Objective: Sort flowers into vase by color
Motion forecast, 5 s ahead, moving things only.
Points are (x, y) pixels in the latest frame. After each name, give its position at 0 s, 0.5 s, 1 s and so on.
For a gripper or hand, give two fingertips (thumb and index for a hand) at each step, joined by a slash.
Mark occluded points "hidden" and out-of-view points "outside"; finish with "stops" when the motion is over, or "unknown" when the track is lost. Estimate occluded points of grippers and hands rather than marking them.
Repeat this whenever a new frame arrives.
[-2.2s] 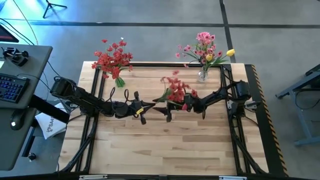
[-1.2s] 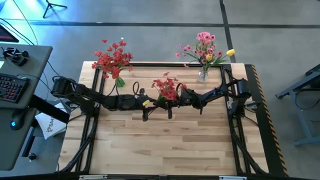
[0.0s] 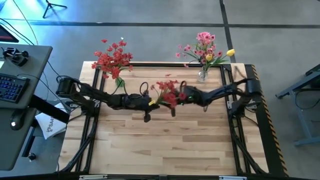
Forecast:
red flower sprig: (166, 94) (158, 89) (149, 85) (141, 80) (153, 84) (155, 82) (156, 82) (156, 82) (154, 84) (154, 86) (153, 88)
robot's left gripper: (159, 107)/(159, 107) (142, 85)/(142, 85) (131, 82)/(131, 82) (135, 92)/(135, 92) (144, 94)/(144, 94) (146, 91)/(146, 91) (145, 91)/(145, 91) (144, 90)/(144, 90) (143, 88)/(144, 90) (141, 93)/(143, 99) (144, 96)/(144, 99)
robot's right gripper: (157, 104)/(157, 101) (176, 97)/(176, 94) (173, 98)/(174, 96) (163, 102)/(164, 96) (144, 101)/(145, 93) (145, 103)/(145, 98) (142, 98)/(144, 89) (142, 92)/(144, 85) (143, 88)/(144, 87) (145, 94)/(145, 94) (145, 95)/(145, 95)

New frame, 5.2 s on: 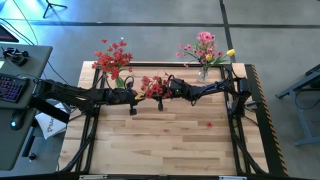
red flower sprig: (153, 89) (132, 78) (113, 71) (104, 73) (102, 74) (116, 86) (117, 83) (116, 86) (113, 85) (105, 74) (101, 65)
robot's left gripper: (145, 97)/(145, 99) (141, 94)/(141, 94) (121, 77)/(121, 77) (113, 72)/(113, 72) (114, 74)/(114, 74) (120, 79)/(120, 79) (120, 78)/(120, 78) (119, 78)/(119, 78) (118, 78)/(118, 78) (111, 71)/(111, 71) (111, 71)/(111, 71)
robot's right gripper: (145, 95)/(145, 95) (147, 95)/(147, 91) (159, 95)/(160, 90) stops

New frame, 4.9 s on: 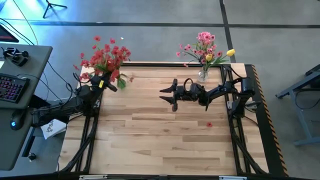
red flower sprig: (99, 66) (106, 64) (109, 66) (110, 69) (110, 71) (111, 75) (112, 79) (111, 75) stops
robot's left gripper: (111, 71)/(111, 71) (118, 74)/(118, 74) (120, 76)/(121, 76) (116, 80)/(120, 83) (115, 84)/(119, 88) (115, 93)/(119, 96) (120, 94)/(124, 95) (120, 91)/(123, 94) (119, 93)/(121, 97) (124, 111)/(127, 114) (124, 100)/(129, 103)
robot's right gripper: (160, 97)/(160, 91) (159, 96)/(160, 91) (159, 97)/(160, 92) (159, 96)/(160, 91) (159, 97)/(160, 92) (159, 97)/(160, 92) (159, 99)/(160, 94) (160, 98)/(160, 93) (161, 98)/(162, 93) (174, 93)/(175, 88) (176, 95)/(177, 90)

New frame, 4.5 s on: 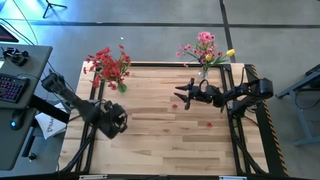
red flower sprig: (110, 74) (110, 74) (110, 74) (110, 74) (110, 73) (109, 72) (113, 70) (115, 69) (118, 69) (124, 68) (141, 65)
green glass vase: (121, 87) (121, 87) (121, 87) (121, 86) (120, 85) (119, 85) (123, 83) (125, 83) (127, 83) (134, 85) (149, 81)
red flower bouquet: (109, 64) (109, 64) (109, 64) (108, 63) (107, 62) (106, 61) (111, 59) (114, 58) (117, 59) (127, 59) (147, 57)
robot's left gripper: (124, 111)/(127, 114) (124, 100)/(129, 103) (115, 93)/(124, 96) (112, 86)/(121, 89) (112, 85)/(121, 87) (111, 81)/(120, 84) (120, 80)/(128, 85) (119, 80)/(127, 84) (126, 73)/(133, 78) (135, 76)/(137, 78) (155, 71)/(157, 75)

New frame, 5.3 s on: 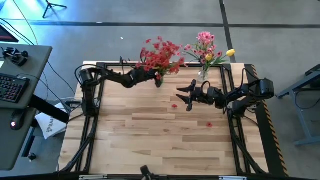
robot's left gripper: (164, 70)/(166, 73) (157, 68)/(161, 75) (146, 71)/(150, 78) (140, 85)/(143, 92) (133, 91)/(135, 98) (127, 92)/(129, 99) (126, 91)/(128, 98) (126, 91)/(128, 98) (126, 91)/(128, 98) (127, 97)/(128, 102) (128, 100)/(128, 101)
robot's right gripper: (176, 95)/(177, 90) (176, 95)/(177, 90) (176, 95)/(177, 91) (185, 100)/(186, 96) (187, 110)/(186, 105) (189, 103)/(190, 98) (202, 98)/(202, 93) (207, 113)/(204, 108) (203, 113)/(201, 108) (201, 112)/(201, 111) (201, 111)/(201, 111)

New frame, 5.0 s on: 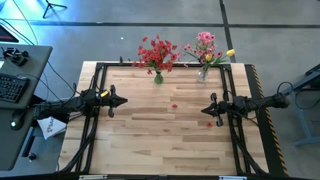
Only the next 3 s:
human hand: outside outside outside (6, 165)/(0, 161) (12, 145)/(3, 137) (17, 124)/(8, 112) (17, 123)/(12, 112)

